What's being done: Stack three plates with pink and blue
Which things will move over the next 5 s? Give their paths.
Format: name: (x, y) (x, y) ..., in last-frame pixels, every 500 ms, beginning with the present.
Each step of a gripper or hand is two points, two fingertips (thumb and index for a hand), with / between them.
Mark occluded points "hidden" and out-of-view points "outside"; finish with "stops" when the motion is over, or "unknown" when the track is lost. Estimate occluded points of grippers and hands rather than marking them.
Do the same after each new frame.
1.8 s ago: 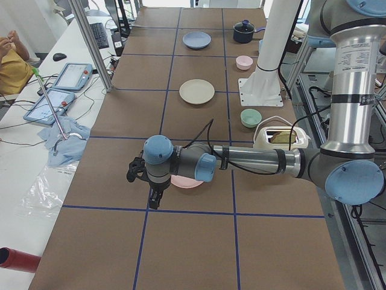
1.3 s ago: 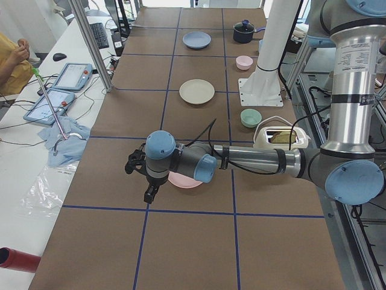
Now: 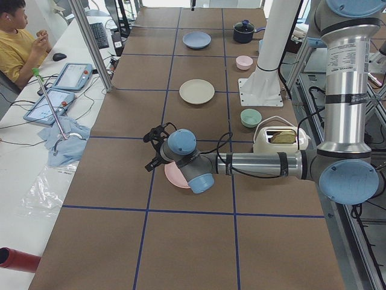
pink plate: (186, 168) (186, 168) (186, 168) (186, 165) (188, 160) (191, 135) (194, 105) (196, 91) stops
hand on the left: (43, 37)/(48, 37) (43, 42)/(48, 42) (44, 46)/(48, 46) stops
robot's left gripper: (150, 166)/(166, 154) (166, 183)/(178, 169) (174, 188)/(181, 174) (177, 188)/(181, 180) (178, 180)/(178, 179) (176, 151)/(177, 150) (178, 112)/(178, 112) (191, 98)/(191, 97) (190, 98)/(190, 97) (187, 102)/(190, 95) (175, 117)/(184, 107)

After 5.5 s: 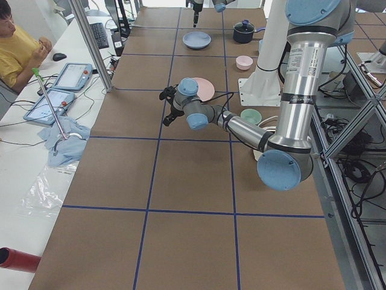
blue plate: (197, 40) (197, 40) (197, 40) (196, 40) (194, 42) (189, 49) (183, 55) (187, 69) (193, 83) (194, 86) (196, 88)
hand on the right: (40, 42)/(42, 38) (41, 42)/(43, 37) (41, 41)/(43, 37) (41, 41)/(44, 36) (41, 40)/(44, 36) (34, 36)/(35, 29) (27, 32)/(25, 21) (27, 31)/(26, 19) (29, 31)/(28, 17) stops
robot's right gripper: (195, 28)/(195, 23) (196, 32)/(196, 27) (197, 34)/(197, 30) (197, 34)/(197, 32) (194, 34)/(194, 34) (180, 35)/(180, 34) (180, 46)/(180, 46) (189, 66)/(189, 66) (195, 73)/(195, 73) (198, 76)/(198, 75) (198, 71)/(199, 65)

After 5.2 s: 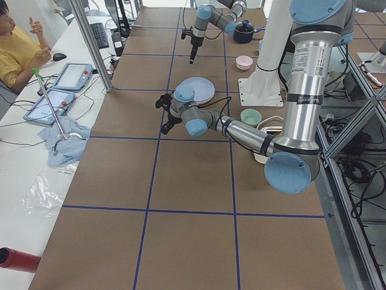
hand on the right: (31, 31)/(31, 17) (31, 30)/(30, 17) (31, 28)/(29, 17) (31, 27)/(29, 18) (31, 26)/(29, 18) (30, 24)/(31, 18) (28, 21)/(36, 18) (28, 20)/(37, 18) (28, 20)/(37, 19) (28, 22)/(38, 20) (30, 26)/(38, 24)
robot's left gripper: (165, 133)/(177, 123) (162, 154)/(172, 142) (162, 171)/(173, 157) (153, 192)/(164, 175) (154, 213)/(165, 194) (159, 220)/(168, 200) (154, 216)/(163, 196) (151, 213)/(158, 193) stops
robot's right gripper: (191, 64)/(193, 58) (173, 39)/(174, 32) (174, 19)/(172, 13) (187, 10)/(185, 5) (191, 9)/(189, 4) (191, 10)/(190, 5) (191, 10)/(190, 5) (190, 9)/(189, 5) (189, 7)/(188, 1) (192, 7)/(191, 1) (193, 8)/(192, 2)

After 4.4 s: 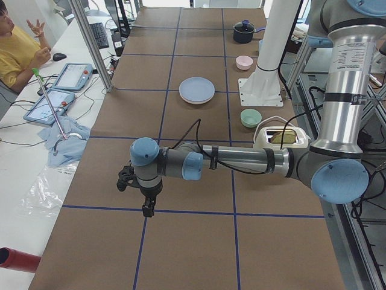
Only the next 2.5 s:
hand on the right: (28, 21)/(37, 19) (30, 25)/(38, 23) (31, 29)/(39, 26) (33, 31)/(39, 28) stops

